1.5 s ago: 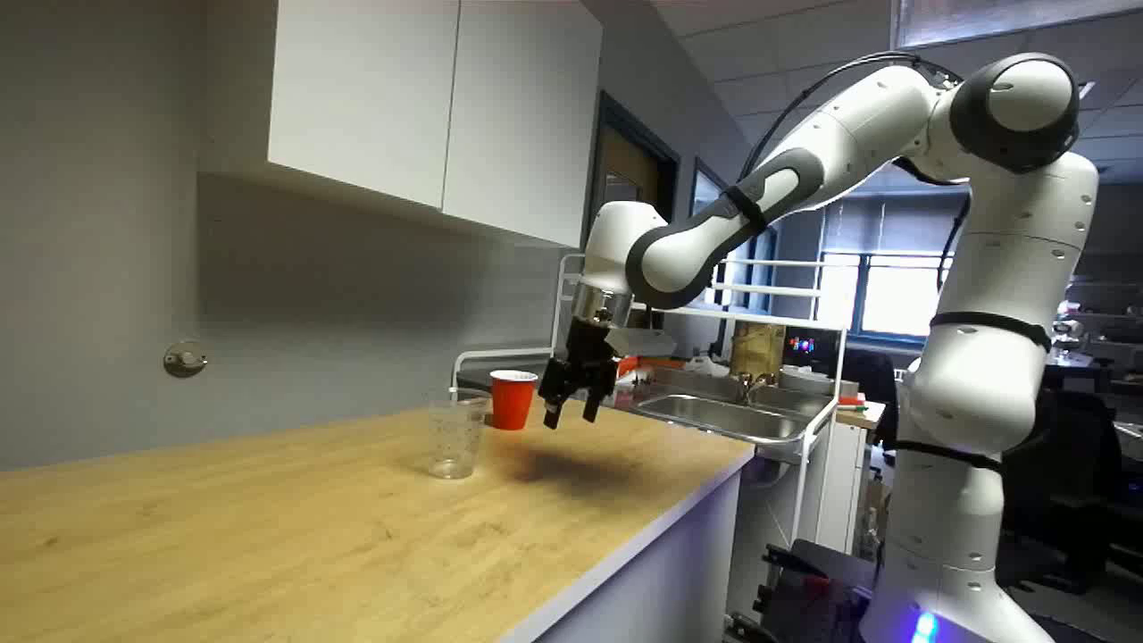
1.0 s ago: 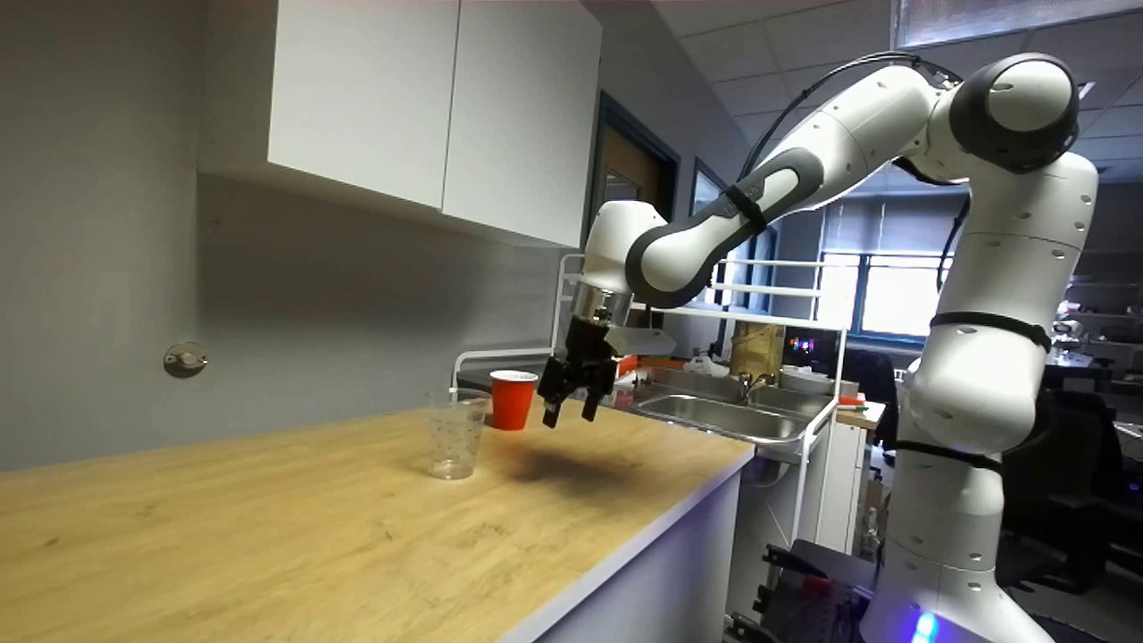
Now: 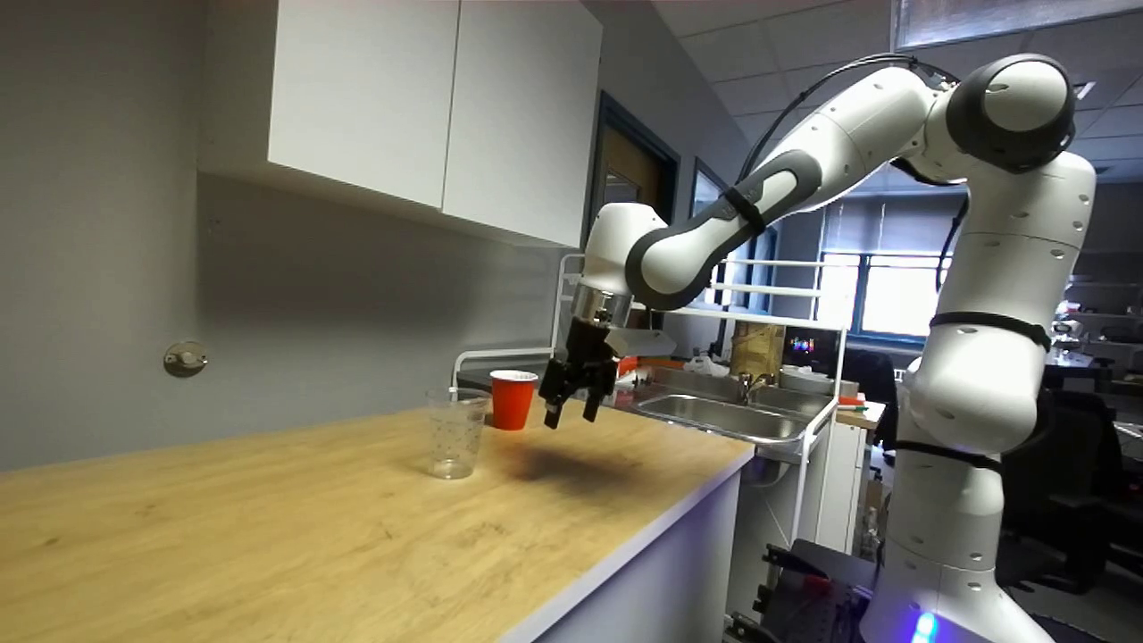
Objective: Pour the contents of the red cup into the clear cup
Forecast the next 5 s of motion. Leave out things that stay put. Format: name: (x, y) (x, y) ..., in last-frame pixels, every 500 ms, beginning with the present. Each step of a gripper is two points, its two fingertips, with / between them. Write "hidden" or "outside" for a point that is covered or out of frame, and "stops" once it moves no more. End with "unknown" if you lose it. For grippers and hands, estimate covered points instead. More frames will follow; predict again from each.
gripper: (586, 417)/(551, 424) (573, 378)/(540, 384) (563, 327)/(529, 328) (553, 323)/(519, 323) (553, 353)/(519, 354) (552, 370)/(517, 370) (552, 387)/(525, 388) (539, 391)/(532, 391) (527, 389)/(523, 390) (514, 384)/(511, 385) (507, 367)/(504, 368)

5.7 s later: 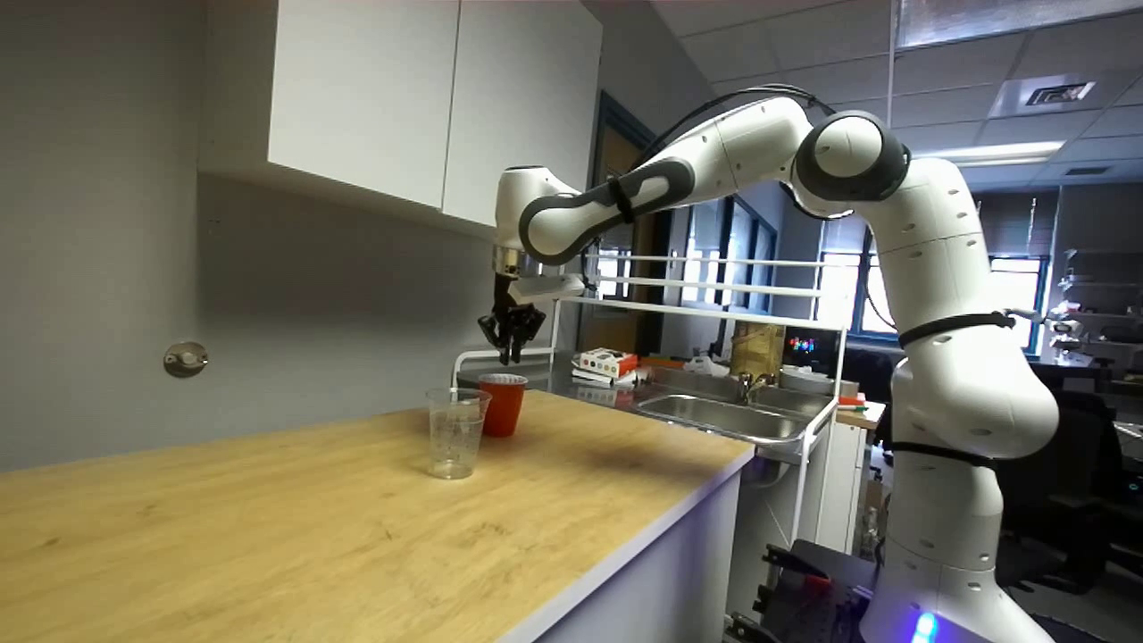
red plastic cup: (500, 404) (500, 404) (500, 404) (502, 404) (504, 404) (503, 404) (496, 403) (478, 398) (471, 380) stops
gripper: (514, 359)/(506, 361) (538, 353)/(509, 358) (552, 369)/(516, 370) (545, 392)/(516, 393) (531, 397)/(524, 397) (524, 395)/(521, 395) (518, 396)/(515, 396) (499, 386)/(497, 386) (492, 365)/(490, 365) (496, 368)/(494, 369) (488, 354)/(486, 355)

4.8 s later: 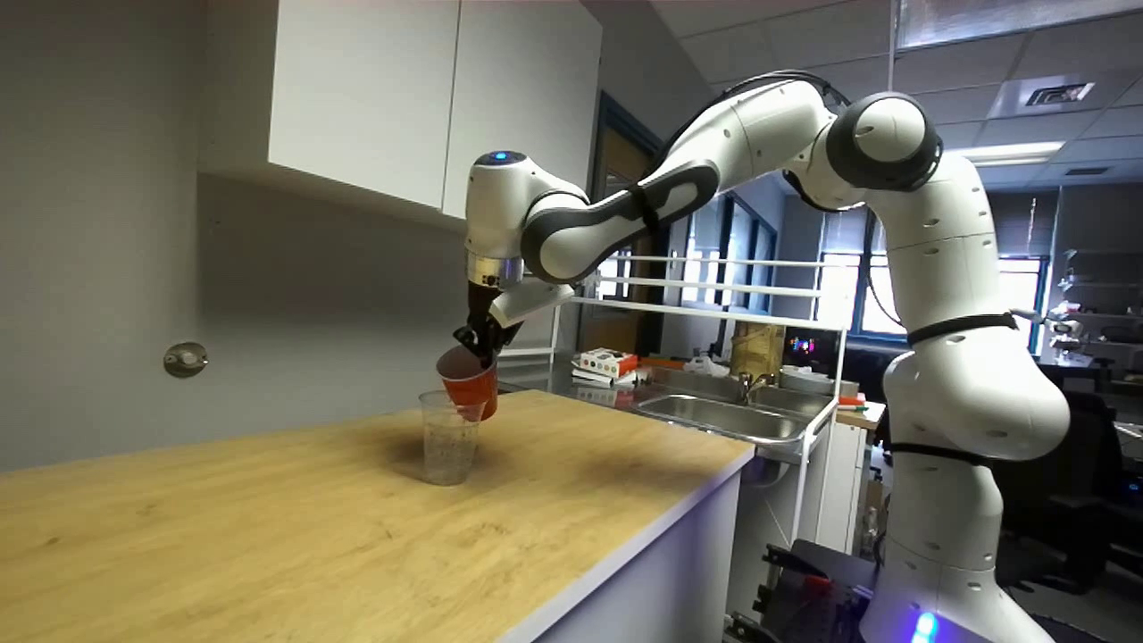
red plastic cup: (470, 382) (470, 357) (480, 345) (487, 345) (485, 341) (482, 336) (480, 337) (477, 338) hidden hidden hidden
gripper: (490, 364)/(488, 365) (489, 336)/(487, 337) (499, 323)/(497, 325) (505, 327)/(503, 329) (500, 322)/(498, 324) (495, 308)/(494, 310) (493, 301)/(492, 304) (490, 304)/(488, 306) (467, 302)/(466, 304) (463, 291)/(462, 293) (475, 282)/(473, 284)

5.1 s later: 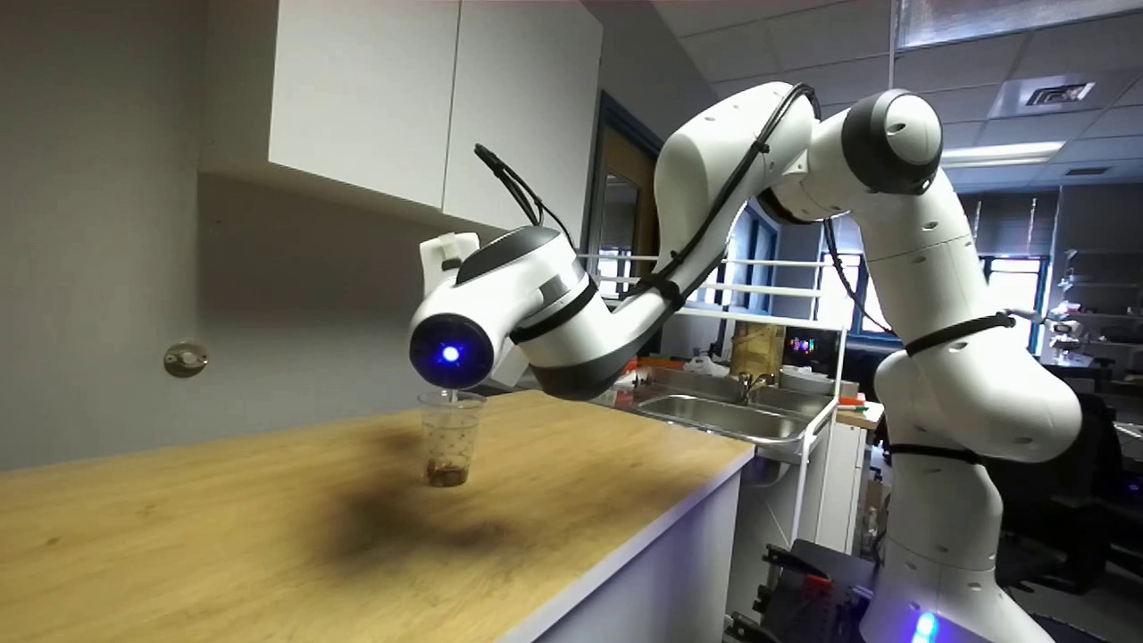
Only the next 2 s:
gripper: (476, 281)/(475, 284) (480, 271)/(478, 273) (480, 262)/(478, 264) (479, 252)/(477, 255) (479, 252)/(477, 254)

